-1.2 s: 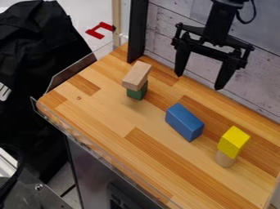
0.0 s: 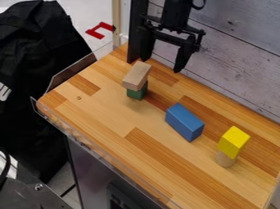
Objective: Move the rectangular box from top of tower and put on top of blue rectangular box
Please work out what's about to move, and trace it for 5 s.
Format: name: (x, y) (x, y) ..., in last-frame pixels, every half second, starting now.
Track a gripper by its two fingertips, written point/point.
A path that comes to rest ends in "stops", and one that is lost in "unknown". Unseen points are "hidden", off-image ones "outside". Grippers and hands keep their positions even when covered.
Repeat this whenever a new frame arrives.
rectangular wooden block: (137, 76) (137, 76) (137, 76) (137, 76) (137, 76) (144, 73) (155, 69) (167, 65) (185, 94) (189, 111) (189, 109)
black robot gripper: (144, 61)/(176, 72) (132, 62)/(162, 68) (121, 62)/(151, 70) (119, 69)/(149, 77) (119, 79)/(149, 86) (127, 82)/(156, 86) (140, 80)/(168, 81) (153, 79)/(181, 77) (176, 111)/(201, 104) (184, 129)/(206, 120) (186, 126)/(207, 117)

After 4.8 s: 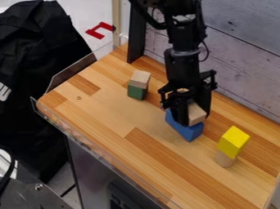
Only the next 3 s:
black robot gripper: (185, 127)/(206, 117) (188, 127)/(208, 117) (188, 122)/(211, 112) (189, 102)/(218, 92) (190, 82)/(224, 73) (167, 77)/(203, 81) (154, 74)/(190, 86)

